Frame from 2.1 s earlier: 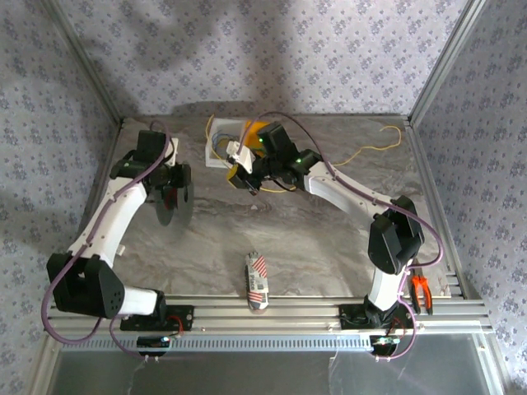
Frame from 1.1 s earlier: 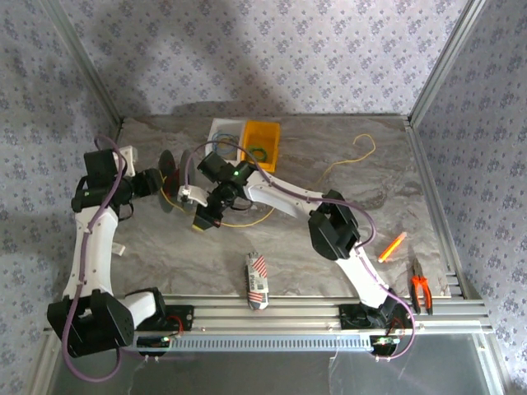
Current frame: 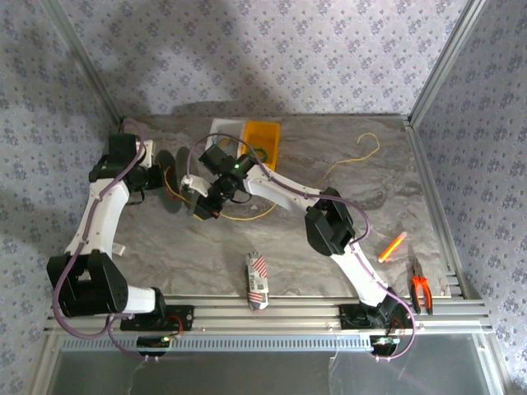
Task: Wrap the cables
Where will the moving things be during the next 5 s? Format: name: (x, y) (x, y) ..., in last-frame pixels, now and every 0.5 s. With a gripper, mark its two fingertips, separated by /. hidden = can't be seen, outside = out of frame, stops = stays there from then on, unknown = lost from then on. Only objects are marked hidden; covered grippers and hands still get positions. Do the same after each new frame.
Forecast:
dark grey cable spool: (175, 180) (175, 191) (175, 193) (175, 193) (175, 193) (176, 192) (178, 188) (177, 173) (174, 146) (182, 151) (191, 156)
yellow cable: (275, 206) (272, 210) (273, 208) (273, 208) (273, 208) (273, 208) (273, 208) (271, 205) (264, 197) (274, 187) (284, 177)
robot's left gripper: (159, 178)/(161, 178) (158, 187)/(159, 187) (159, 187)/(163, 187) (156, 187)/(164, 187) (156, 187)/(172, 187) (163, 188)/(166, 187) (164, 187)/(165, 187) (160, 172)/(162, 172) (155, 149)/(156, 149) (156, 141)/(157, 141) (166, 145)/(167, 145)
robot's right gripper: (196, 217)/(196, 217) (192, 225)/(193, 225) (193, 225)/(193, 224) (194, 226)/(194, 225) (193, 225)/(194, 225) (193, 225)/(194, 225) (191, 232)/(195, 219) (230, 212)/(236, 189) (243, 215)/(247, 198) (237, 214)/(237, 214) (236, 193)/(236, 193)

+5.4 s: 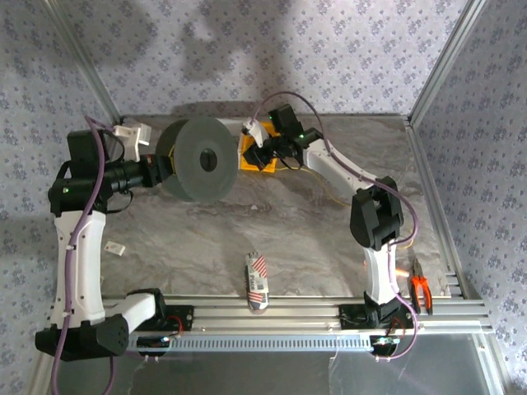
dark grey cable spool: (198, 160) (202, 170) (190, 175) (180, 182) (181, 181) (181, 181) (186, 182) (191, 178) (197, 172) (193, 158) (175, 131)
yellow cable: (292, 169) (286, 156) (284, 175) (282, 185) (283, 183) (284, 181) (284, 149) (263, 168) (236, 200) (220, 221) (219, 223)
robot's left gripper: (174, 163)/(175, 163) (184, 173)/(185, 173) (171, 173)/(172, 173) (163, 180)/(164, 180) (163, 179)/(164, 180) (163, 179)/(164, 180) (167, 181)/(169, 181) (184, 187)/(185, 187) (184, 170)/(185, 170) (179, 161)/(180, 161) (157, 140)/(159, 139)
robot's right gripper: (244, 156)/(245, 156) (236, 136)/(236, 136) (249, 165)/(258, 155) (279, 166)/(290, 150) (271, 201)/(281, 186) (277, 190)/(277, 190) (269, 136)/(269, 135) (241, 114)/(242, 113) (204, 140)/(204, 139) (177, 188)/(177, 187) (188, 209)/(189, 208)

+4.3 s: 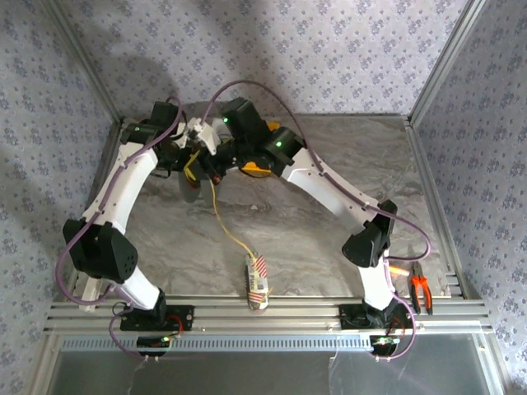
dark grey cable spool: (200, 169) (182, 141) (171, 119) (174, 112) (170, 106) (174, 113) (199, 157) (211, 185) (212, 174) (203, 151) (195, 128)
yellow cable: (220, 220) (219, 222) (230, 203) (242, 162) (216, 136) (219, 140) (242, 150) (242, 142) (233, 153) (215, 172) (205, 166)
robot's left gripper: (185, 165)/(186, 165) (164, 155)/(165, 154) (145, 116)/(146, 115) (154, 125)/(155, 125) (146, 118)/(147, 117) (146, 118)/(147, 117) (174, 157)/(175, 157) (199, 180)/(200, 180) (202, 169)/(203, 169) (193, 150)/(195, 151) (174, 124)/(176, 124)
robot's right gripper: (185, 171)/(185, 171) (183, 209)/(183, 208) (211, 183)/(211, 182) (231, 144)/(232, 144) (259, 165)/(263, 163) (261, 166)/(262, 166) (284, 110)/(284, 110) (267, 113)/(267, 113) (242, 125)/(242, 124) (211, 164)/(211, 164) (207, 181)/(207, 181)

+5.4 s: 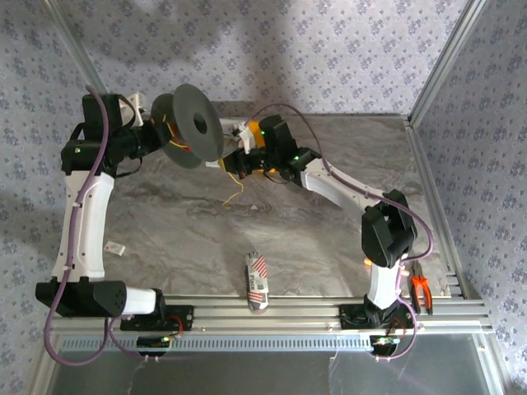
dark grey cable spool: (187, 126) (184, 117) (183, 108) (182, 119) (192, 123) (194, 124) (201, 119) (210, 110) (221, 126) (236, 160) (244, 164)
yellow cable: (199, 153) (191, 143) (160, 156) (167, 154) (186, 151) (188, 148) (200, 144) (217, 140) (233, 145) (246, 154) (251, 155)
robot's left gripper: (167, 132)/(169, 131) (164, 126)/(165, 125) (162, 119)/(163, 118) (163, 129)/(164, 128) (177, 130)/(178, 130) (182, 131)/(183, 130) (182, 130)/(183, 130) (178, 107)/(180, 106) (198, 137)/(199, 137) (219, 167)/(220, 168) (221, 169)/(222, 170)
robot's right gripper: (222, 163)/(222, 163) (234, 166)/(238, 163) (248, 175)/(257, 172) (249, 168)/(262, 165) (214, 168)/(220, 162) (196, 173)/(200, 168) (193, 171)/(194, 170) (215, 201)/(215, 201) (278, 161)/(278, 161) (284, 132)/(284, 132) (288, 138)/(288, 138)

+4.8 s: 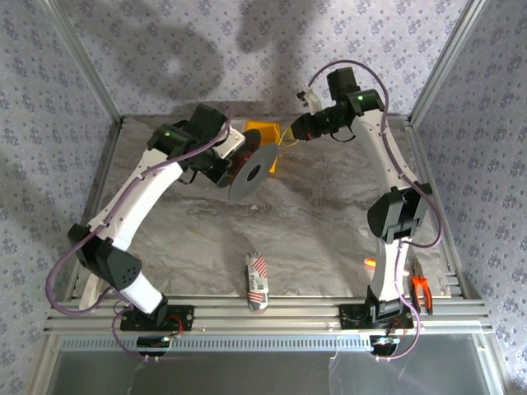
dark grey cable spool: (248, 164) (239, 165) (231, 166) (222, 167) (214, 136) (221, 116) (221, 113) (223, 113) (225, 114) (227, 117) (229, 119)
yellow cable: (255, 154) (245, 158) (234, 162) (224, 165) (217, 141) (225, 130) (226, 129) (229, 129) (231, 131) (233, 132) (236, 134)
robot's left gripper: (221, 169)/(222, 170) (217, 166)/(218, 167) (209, 160)/(210, 161) (198, 163)/(199, 164) (196, 140)/(197, 141) (208, 134)/(209, 134) (212, 137)/(213, 137) (216, 137)/(217, 136) (217, 135)/(218, 135) (219, 141)/(220, 140) (221, 141)/(222, 141)
robot's right gripper: (291, 133)/(291, 133) (281, 141)/(281, 141) (260, 151)/(261, 150) (258, 151)/(263, 148) (264, 173)/(279, 178) (251, 157)/(261, 172) (254, 146)/(257, 157) (251, 146)/(254, 154) (250, 144)/(255, 149) (251, 143)/(257, 147) (265, 138)/(270, 140)

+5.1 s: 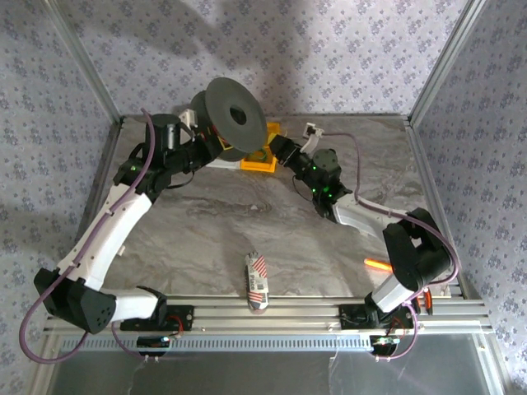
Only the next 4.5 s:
dark grey cable spool: (229, 119) (232, 122) (235, 124) (242, 142) (234, 168) (229, 163) (223, 150) (216, 142) (209, 133) (207, 131)
yellow cable: (236, 134) (239, 136) (242, 136) (250, 141) (247, 156) (240, 157) (229, 153) (219, 152) (210, 148) (208, 146)
robot's left gripper: (221, 145)/(222, 144) (224, 148)/(225, 147) (222, 146)/(223, 146) (221, 163)/(223, 163) (209, 177)/(210, 178) (209, 164)/(210, 165) (202, 158)/(203, 159) (199, 153)/(200, 153) (194, 151)/(196, 150) (196, 150)/(197, 150)
robot's right gripper: (271, 135)/(276, 137) (276, 133)/(280, 135) (283, 138)/(284, 138) (289, 129)/(289, 129) (290, 137)/(290, 137) (260, 143)/(261, 143) (233, 170)/(233, 170) (218, 181)/(218, 181) (217, 178)/(218, 178) (225, 173)/(226, 173)

